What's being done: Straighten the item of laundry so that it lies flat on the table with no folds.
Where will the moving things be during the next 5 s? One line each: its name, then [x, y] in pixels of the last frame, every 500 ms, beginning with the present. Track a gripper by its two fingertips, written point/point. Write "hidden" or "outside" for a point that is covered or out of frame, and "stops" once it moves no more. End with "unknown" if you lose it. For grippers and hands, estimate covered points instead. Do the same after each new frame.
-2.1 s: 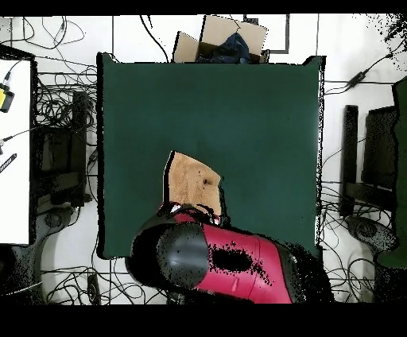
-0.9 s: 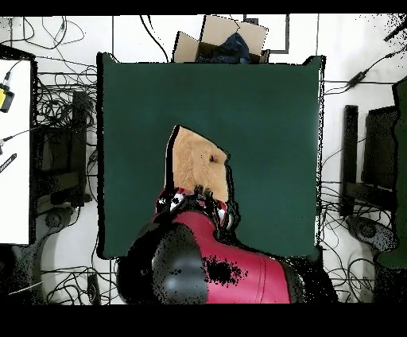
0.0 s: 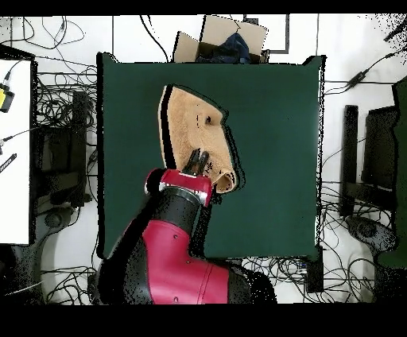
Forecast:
tan towel: [198, 139] [219, 130] [229, 135] [225, 135] [222, 136] [226, 147] [228, 154] stops
gripper: [202, 148]/[203, 148] [225, 146]/[226, 146] [232, 152]/[233, 152] [231, 153]/[232, 153] [231, 160]/[232, 160] [232, 169]/[233, 169] [230, 172]/[240, 176] [229, 170]/[247, 178] [231, 170]/[249, 179] [244, 174]/[260, 182] [227, 200]/[241, 206]

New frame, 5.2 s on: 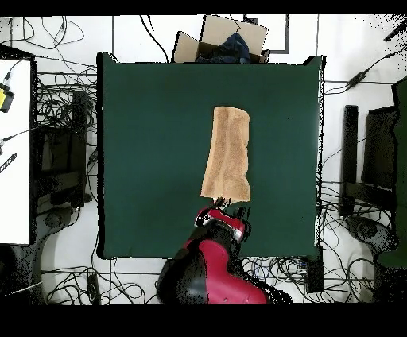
gripper: [225, 198]/[238, 203] [214, 163]/[231, 172] [236, 170]/[252, 180] [247, 182]/[261, 190] [246, 188]/[258, 195] [234, 193]/[246, 199] [213, 204]/[223, 209] [203, 226]/[214, 232] [203, 221]/[214, 227] [207, 213]/[218, 218] [208, 212]/[219, 217]

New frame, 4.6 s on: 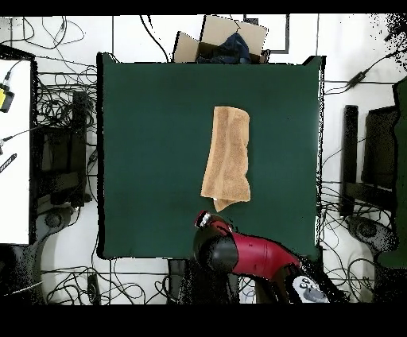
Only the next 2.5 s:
gripper: [208, 212]/[219, 218] [208, 211]/[219, 217] [212, 204]/[223, 210] [217, 191]/[228, 197] [219, 178]/[230, 184] [221, 169]/[233, 175]

